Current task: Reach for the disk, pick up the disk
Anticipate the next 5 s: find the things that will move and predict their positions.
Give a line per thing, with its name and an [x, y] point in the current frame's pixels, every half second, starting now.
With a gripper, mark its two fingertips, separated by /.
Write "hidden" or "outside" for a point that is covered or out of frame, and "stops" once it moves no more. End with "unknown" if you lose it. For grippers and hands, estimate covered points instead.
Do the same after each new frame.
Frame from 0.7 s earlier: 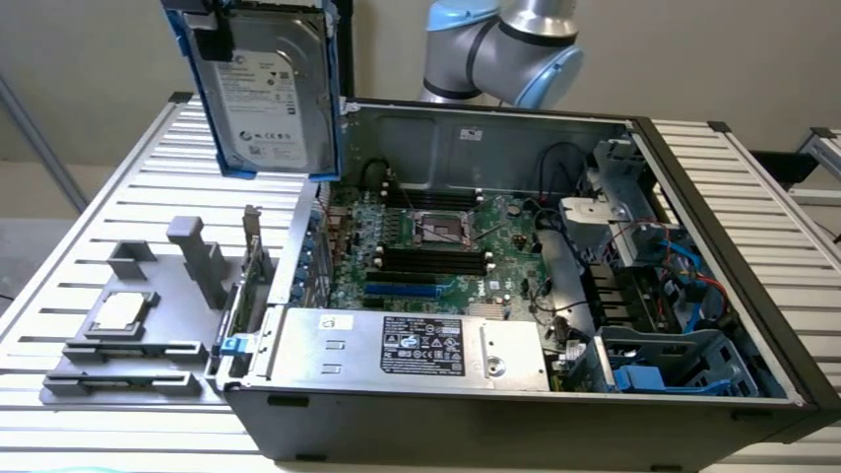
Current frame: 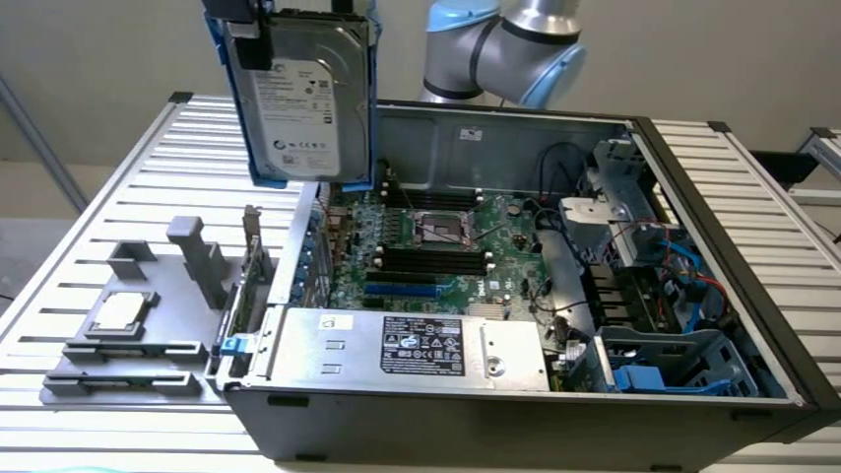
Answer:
hard drive in blue caddy: [301, 100] [327, 106] [354, 114] [381, 122] [409, 130] [436, 138] [470, 146] [502, 156] [537, 165] [571, 173] [603, 180]
black robot gripper: [256, 68]/[259, 60] [283, 76]/[285, 68] [310, 83]/[312, 75] [340, 92]/[341, 84] [369, 100]/[370, 92] [399, 109]/[399, 100] [432, 119]/[431, 110] [467, 128]/[466, 119] [504, 137]/[502, 128] [540, 146]/[537, 137] [574, 154]/[570, 144]

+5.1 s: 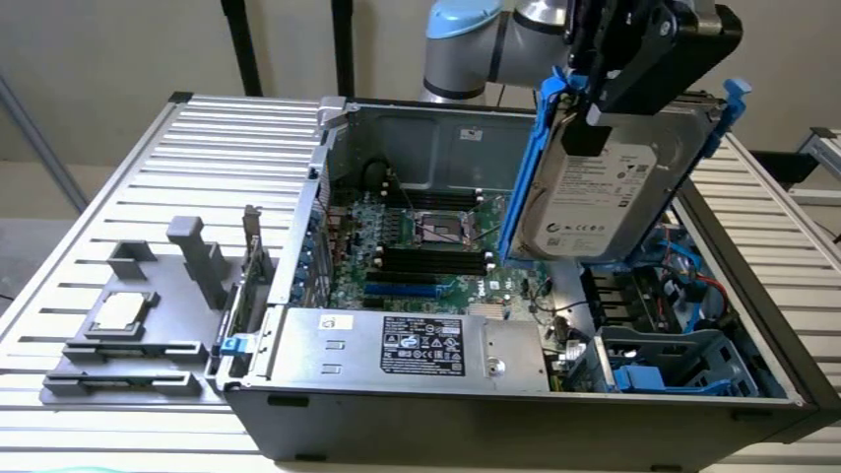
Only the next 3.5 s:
hard drive in blue caddy: [610, 181] [651, 187] [689, 196] [724, 205] [750, 223] [764, 237] [761, 246] [760, 254]
black robot gripper: [581, 155]/[577, 146] [627, 163]/[622, 154] [671, 171]/[665, 162] [715, 179]/[708, 169] [749, 195]/[741, 185] [768, 209]/[760, 198] [765, 218]/[757, 208] [763, 226]/[756, 215]

